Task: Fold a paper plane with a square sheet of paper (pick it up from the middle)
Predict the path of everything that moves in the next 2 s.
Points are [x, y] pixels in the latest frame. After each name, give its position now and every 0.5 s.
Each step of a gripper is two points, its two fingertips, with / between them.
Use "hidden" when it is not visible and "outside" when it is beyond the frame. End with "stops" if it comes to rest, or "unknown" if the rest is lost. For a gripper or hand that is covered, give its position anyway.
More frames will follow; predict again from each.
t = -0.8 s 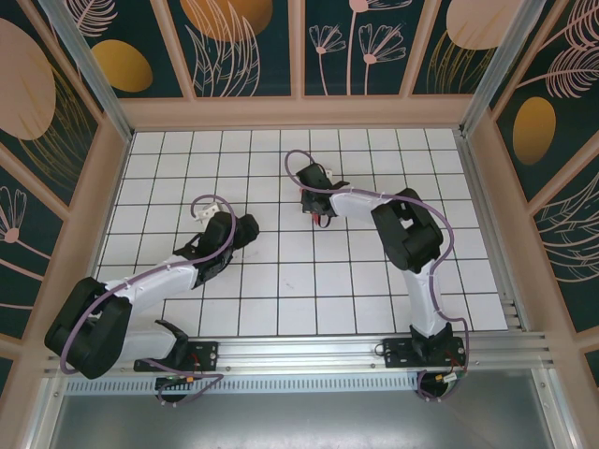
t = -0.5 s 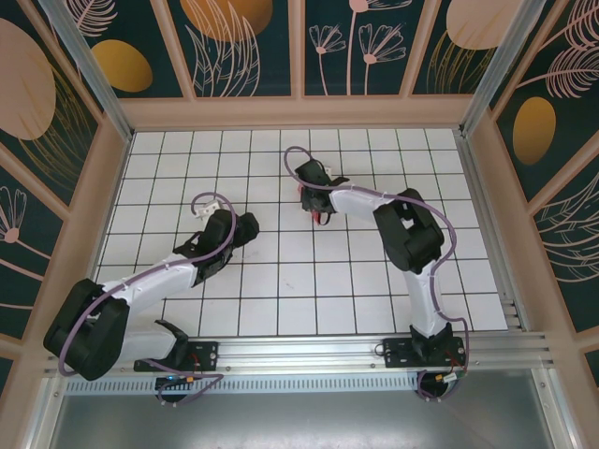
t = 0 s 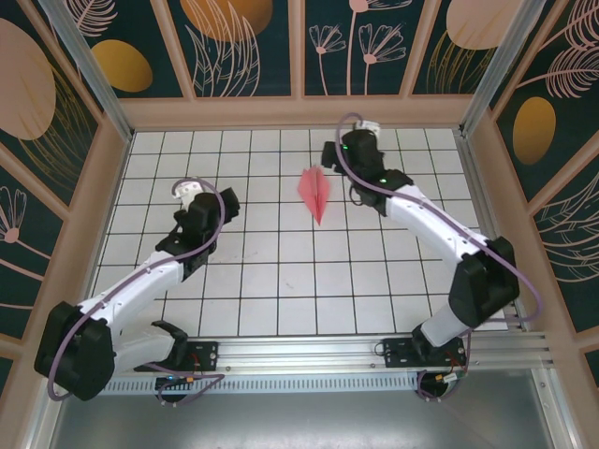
robot's left gripper: [193, 207]/[224, 193] [146, 223]/[180, 209] [153, 217]/[187, 208] [159, 208]/[191, 202] [158, 205]/[191, 199]
robot's right gripper: [333, 148]/[365, 154] [427, 195]/[457, 212] [419, 198]/[450, 210] [409, 196]/[440, 203] [404, 200]/[435, 204]

